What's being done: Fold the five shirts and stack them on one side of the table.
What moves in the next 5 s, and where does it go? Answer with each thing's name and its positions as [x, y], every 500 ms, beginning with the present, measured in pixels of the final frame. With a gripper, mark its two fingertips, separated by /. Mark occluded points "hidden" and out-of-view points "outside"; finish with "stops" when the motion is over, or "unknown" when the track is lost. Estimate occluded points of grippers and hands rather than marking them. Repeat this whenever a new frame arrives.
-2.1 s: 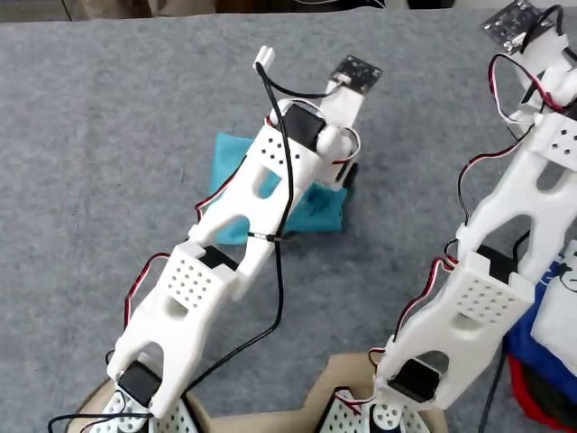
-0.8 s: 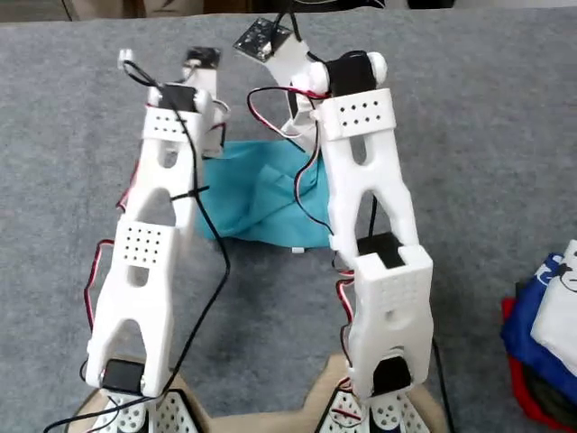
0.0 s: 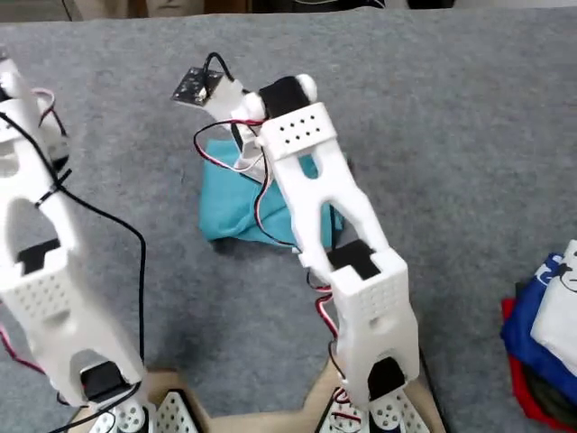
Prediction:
left gripper: [50, 189]/[67, 178] [48, 213]/[63, 203] [50, 211]/[65, 201] [50, 211]/[65, 201] [51, 211]/[68, 201] [55, 227]/[70, 218] [55, 227]/[70, 218] [80, 215]/[98, 208] [87, 221]/[105, 215] [88, 226]/[106, 219] [87, 227]/[105, 221]
right gripper: [277, 177]/[266, 186] [285, 186]/[275, 193] [310, 185]/[300, 193] [330, 211]/[319, 219] [339, 214]/[328, 223] [335, 232]/[332, 244] [337, 233]/[334, 244] [351, 222]/[337, 231] [334, 221]/[317, 216] [321, 216]/[302, 196] [321, 210]/[302, 187]

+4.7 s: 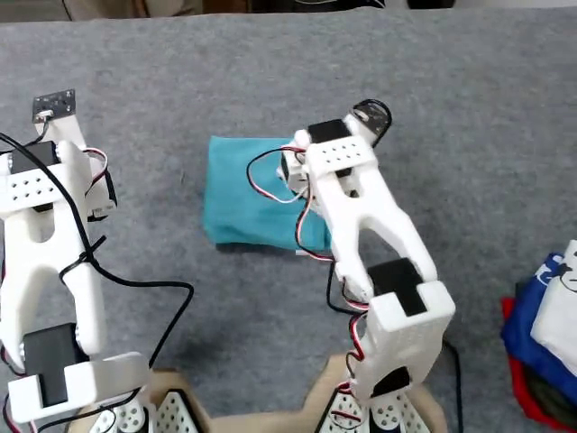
teal shirt: [272, 193] [274, 194] [274, 195] [274, 195] [273, 193] [286, 181] [343, 170] [448, 174] [546, 215] [573, 280] [573, 305]
left gripper: [88, 226]/[106, 219] [86, 229]/[104, 222] [85, 231]/[103, 225] [85, 232]/[103, 226] [85, 232]/[103, 226] [85, 232]/[103, 226] [85, 232]/[103, 226] [85, 233]/[103, 227] [85, 236]/[103, 230] [82, 236]/[100, 230] [77, 232]/[95, 225]
right gripper: [320, 212]/[298, 187] [322, 208]/[304, 187] [331, 209]/[309, 182] [331, 213]/[308, 183] [323, 211]/[308, 190] [338, 189]/[331, 182] [397, 162]/[390, 155] [497, 162]/[491, 153] [575, 173]/[571, 164] outside outside

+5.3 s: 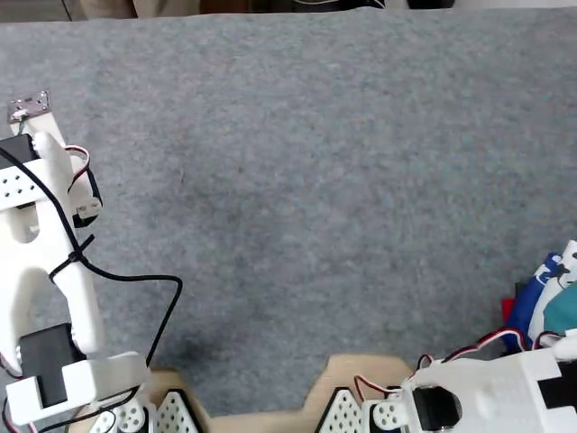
left gripper: [75, 229]/[93, 222] [75, 229]/[93, 222] [72, 226]/[90, 218] [82, 247]/[99, 241] [98, 277]/[112, 273] [113, 307]/[125, 305] [120, 319]/[131, 318] [123, 324]/[134, 323] [127, 329]/[138, 328] stops

